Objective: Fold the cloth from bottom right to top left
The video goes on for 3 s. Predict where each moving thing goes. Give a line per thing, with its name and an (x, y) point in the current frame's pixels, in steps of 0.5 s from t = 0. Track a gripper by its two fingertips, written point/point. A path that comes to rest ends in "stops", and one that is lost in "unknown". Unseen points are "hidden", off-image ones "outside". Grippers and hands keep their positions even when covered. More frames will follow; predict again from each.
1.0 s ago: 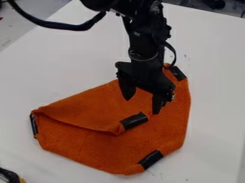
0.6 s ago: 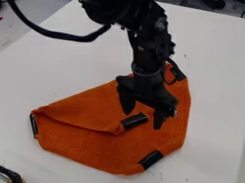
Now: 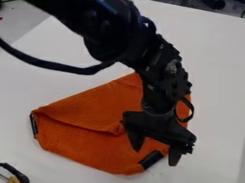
orange cloth: (120, 122) (120, 122) (120, 121) (119, 121) (119, 119) (113, 111) (110, 104)
black robot gripper: (137, 151)/(172, 165) (145, 169)/(179, 182) (146, 169)/(172, 179) (147, 165)/(158, 169) (147, 157)/(152, 159) (131, 128)/(135, 129) (116, 109)/(121, 110)

